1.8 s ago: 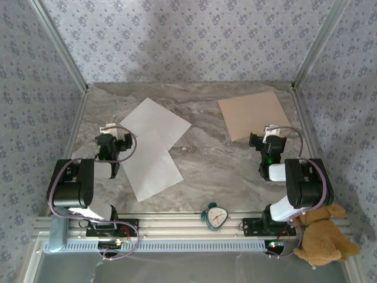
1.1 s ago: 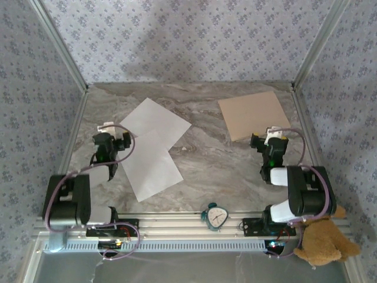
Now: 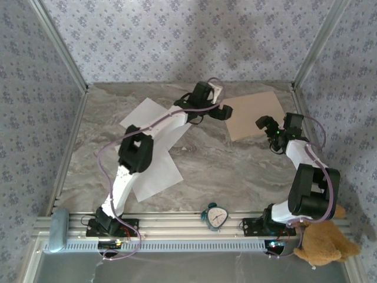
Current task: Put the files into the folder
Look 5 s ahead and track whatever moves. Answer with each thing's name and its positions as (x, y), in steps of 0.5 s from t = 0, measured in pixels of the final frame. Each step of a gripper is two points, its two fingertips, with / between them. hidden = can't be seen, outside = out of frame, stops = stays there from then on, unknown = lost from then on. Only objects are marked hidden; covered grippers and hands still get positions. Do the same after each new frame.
brown paper folder: (254, 116) (253, 116) (250, 122) (245, 130) (239, 142) (239, 142) (239, 142) (239, 142) (236, 142) stops
robot's left gripper: (214, 106)/(230, 112) (233, 124)/(246, 128) (232, 130)/(245, 133) (230, 155)/(246, 157) (223, 156)/(241, 158) (202, 122)/(220, 123) (207, 130)/(223, 131) (209, 136)/(224, 136) (205, 144)/(220, 142) (203, 148)/(218, 145) (203, 149)/(218, 146)
robot's right gripper: (259, 123)/(269, 139) (259, 123)/(270, 139) (260, 126)/(270, 142) (259, 131)/(269, 147) (253, 136)/(263, 151) (249, 141)/(258, 155) (247, 143)/(257, 157) (246, 145)/(256, 159) (244, 143)/(253, 157) (241, 138)/(248, 153) (242, 145)/(251, 159)

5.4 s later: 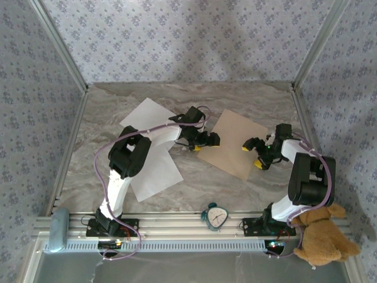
brown paper folder: (234, 143) (234, 142) (231, 141) (232, 139) (235, 138) (236, 137) (234, 137) (231, 139) (226, 139) (220, 140) (214, 142)
robot's left gripper: (203, 149)/(218, 146) (203, 149)/(217, 146) (202, 150)/(216, 147) (203, 152)/(216, 149) (210, 159)/(226, 157) (203, 146)/(220, 147) (195, 135)/(211, 133) (194, 132)/(209, 128) (188, 133)/(200, 128) (174, 138)/(185, 132) (164, 141)/(174, 135)
robot's right gripper: (244, 149)/(254, 162) (242, 147)/(252, 161) (241, 139)/(249, 152) (241, 132)/(248, 145) (243, 126)/(249, 140) (240, 121)/(245, 134) (224, 115)/(228, 126) (208, 114)/(212, 126) (197, 117)/(200, 129) (196, 116)/(199, 128) (200, 117)/(204, 128)

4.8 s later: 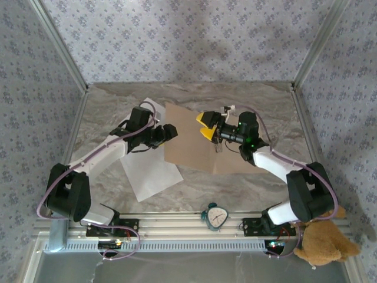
white paper sheet: (148, 165) (148, 165) (148, 165) (148, 165) (148, 165) (148, 165) (148, 165) (147, 165) (140, 162) (134, 160) (134, 160)
robot's left gripper: (167, 141)/(177, 134) (164, 141)/(172, 136) (169, 142)/(175, 138) (176, 145)/(182, 142) (163, 145)/(175, 139) (146, 152)/(161, 145) (149, 175)/(163, 168) (137, 185)/(152, 178) (127, 180)/(143, 174) (115, 175)/(132, 166) (110, 174)/(125, 162)
robot's right gripper: (197, 118)/(201, 129) (204, 118)/(208, 129) (208, 120)/(213, 131) (209, 122)/(214, 133) (208, 124)/(214, 135) (187, 132)/(197, 140) (171, 138)/(184, 143) (164, 139)/(177, 143) (160, 146)/(174, 148) (150, 143)/(163, 144) (147, 141)/(158, 142)

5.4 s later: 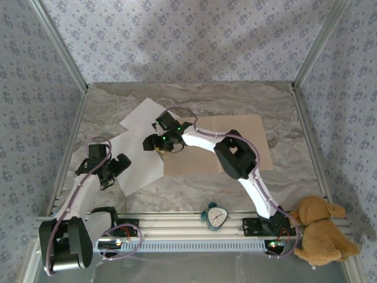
robot's left gripper: (111, 177)/(126, 163) (114, 176)/(127, 164) (114, 177)/(127, 165) (114, 177)/(126, 165) (115, 175)/(127, 163) (112, 178)/(125, 165) (111, 176)/(124, 164) (112, 175)/(123, 165) (117, 171)/(127, 162) stops
robot's right gripper: (145, 149)/(157, 149) (142, 151)/(153, 151) (143, 154)/(154, 154) (143, 153)/(154, 154) (139, 159)/(149, 160) (137, 162)/(148, 163) (138, 162)/(149, 162) (138, 161)/(149, 162) (138, 161)/(149, 161) (140, 160)/(150, 161) (142, 158)/(152, 160)

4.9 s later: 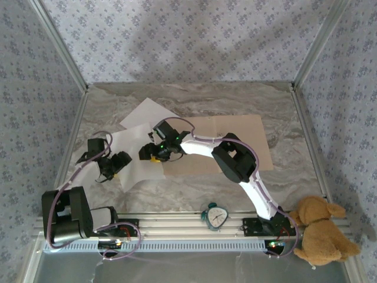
white paper sheet: (136, 156) (137, 156) (140, 155) (142, 154) (143, 153) (140, 150) (135, 144) (130, 139) (135, 134) (157, 126) (171, 123)
robot's left gripper: (118, 171)/(129, 161) (119, 172)/(128, 163) (123, 171)/(131, 163) (125, 171)/(133, 163) (127, 166)/(134, 158) (128, 165)/(134, 159) (129, 163)/(130, 161) (120, 141)/(120, 141) (125, 125)/(125, 124) (148, 108)/(149, 108) (170, 99)/(170, 98)
robot's right gripper: (141, 159)/(152, 160) (143, 158)/(154, 159) (146, 157)/(156, 158) (148, 155)/(159, 157) (149, 154)/(160, 156) (150, 154)/(161, 156) (149, 153)/(160, 156) (153, 135)/(164, 139) (176, 131)/(183, 142) (197, 123)/(198, 140) (200, 117)/(197, 134)

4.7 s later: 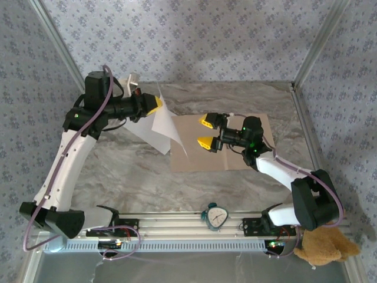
white paper sheet: (168, 122) (174, 124) (179, 125) (181, 126) (181, 125) (178, 121) (183, 123) (185, 124) (189, 125) (195, 128) (201, 130)
robot's left gripper: (161, 104)/(161, 104) (173, 98)/(173, 98) (160, 113)/(160, 113) (159, 118)/(159, 118) (158, 117)/(158, 116) (155, 116)/(155, 116) (161, 115)/(161, 115) (163, 116)/(163, 116) (163, 120)/(163, 120) (161, 121)/(161, 121) (155, 127)/(161, 121)
robot's right gripper: (199, 121)/(198, 138) (199, 115)/(194, 132) (201, 109)/(195, 123) (199, 115)/(195, 127) (198, 121)/(196, 129) (200, 120)/(198, 127) (200, 121)/(198, 127) (200, 120)/(199, 126) (200, 123)/(200, 125) (201, 125)/(201, 127) (209, 127)/(209, 127)

